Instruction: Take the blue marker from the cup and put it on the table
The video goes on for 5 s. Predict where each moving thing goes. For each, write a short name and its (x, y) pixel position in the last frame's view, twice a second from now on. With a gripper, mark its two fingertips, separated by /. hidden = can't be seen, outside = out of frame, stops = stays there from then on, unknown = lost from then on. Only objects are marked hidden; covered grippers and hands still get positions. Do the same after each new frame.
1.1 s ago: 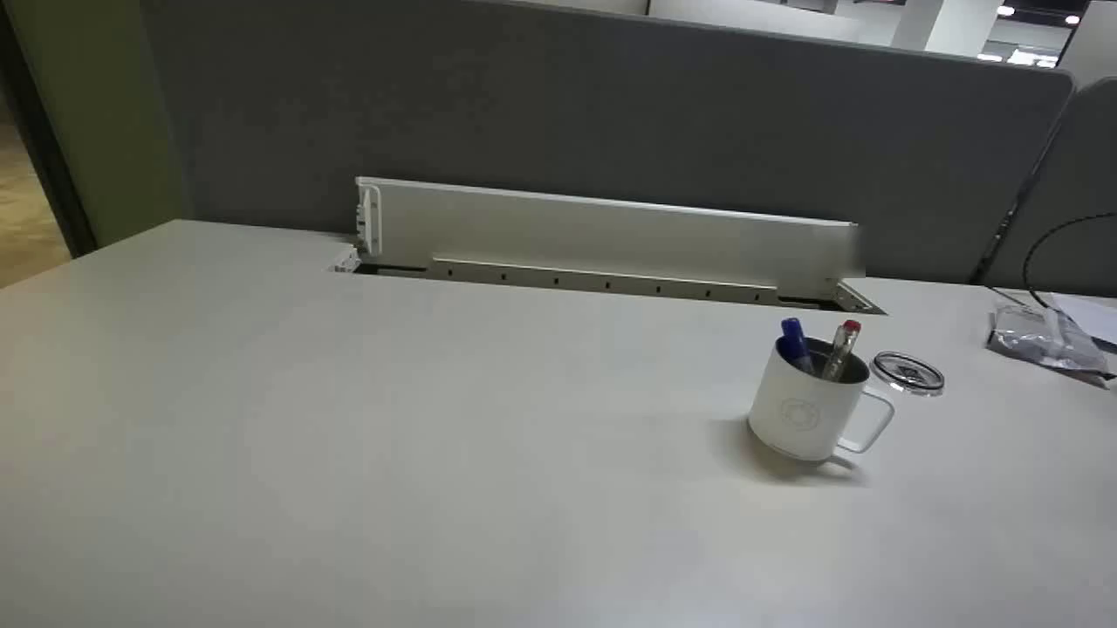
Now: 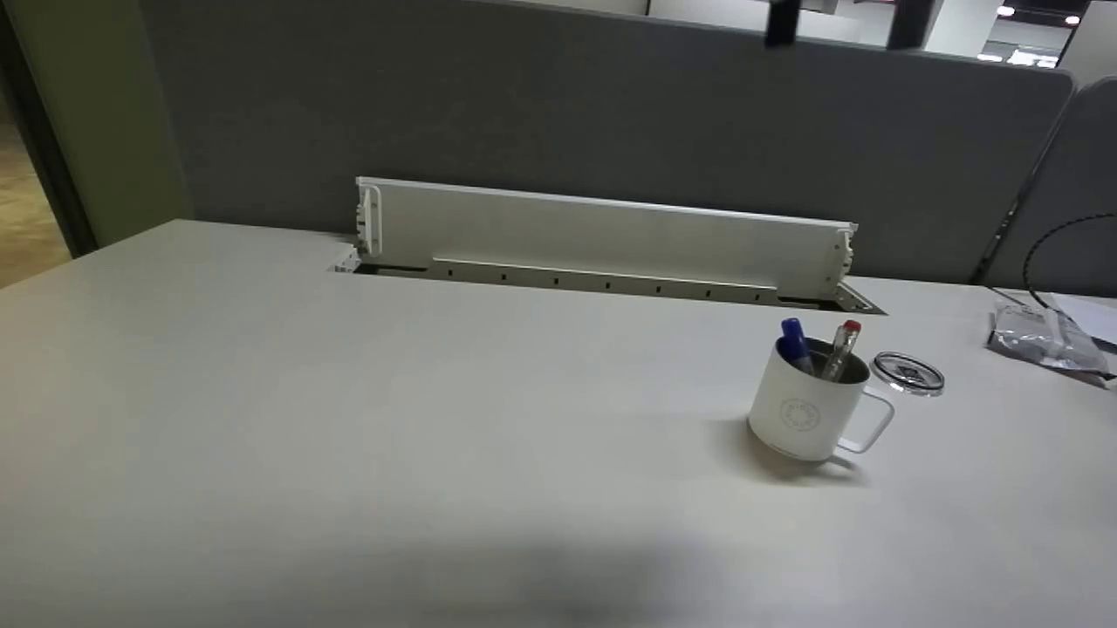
blue marker: (805, 379) (805, 379) (805, 379) (805, 379) (805, 379) (804, 378) (804, 375) (803, 372) (801, 315) (754, 234) (662, 269)
black robot gripper: (778, 44)/(904, 47) (846, 170)/(949, 171) (855, 171)/(946, 167) (832, 230)/(906, 217) (809, 289)/(866, 266) (793, 327)/(835, 300) (789, 325)/(821, 306) (786, 322)/(808, 312) (783, 264)/(800, 260) (746, 179)/(765, 179) (662, 215)/(681, 220)

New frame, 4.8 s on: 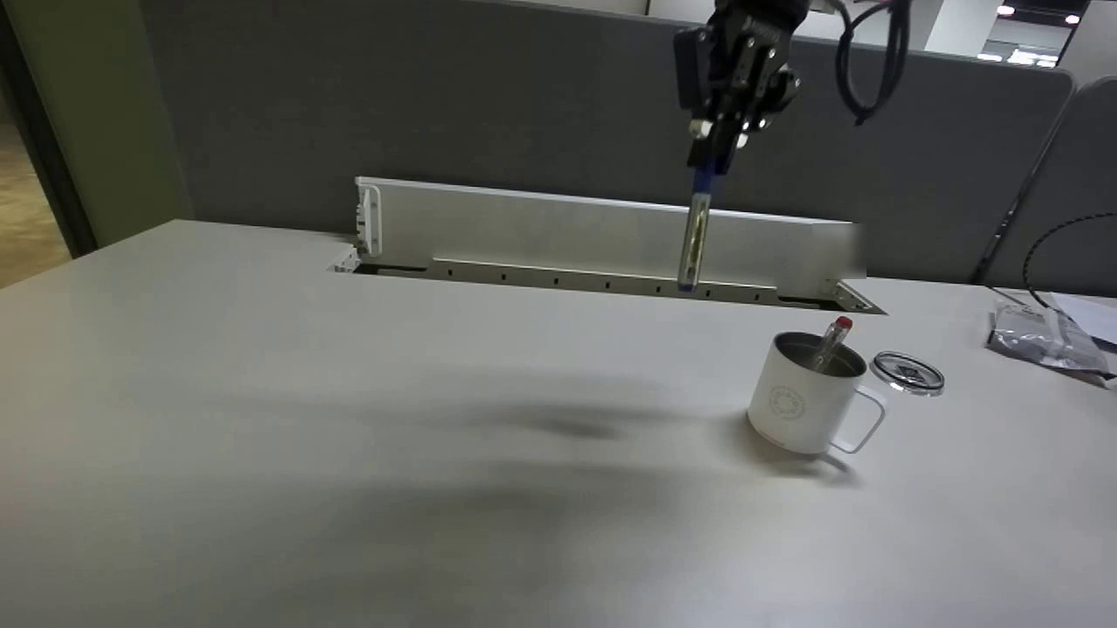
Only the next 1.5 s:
blue marker: (698, 223) (608, 337) (583, 384) (581, 386)
black robot gripper: (700, 167)/(719, 171) (604, 286)/(624, 293) (561, 349)/(579, 354) (563, 304)/(609, 303)

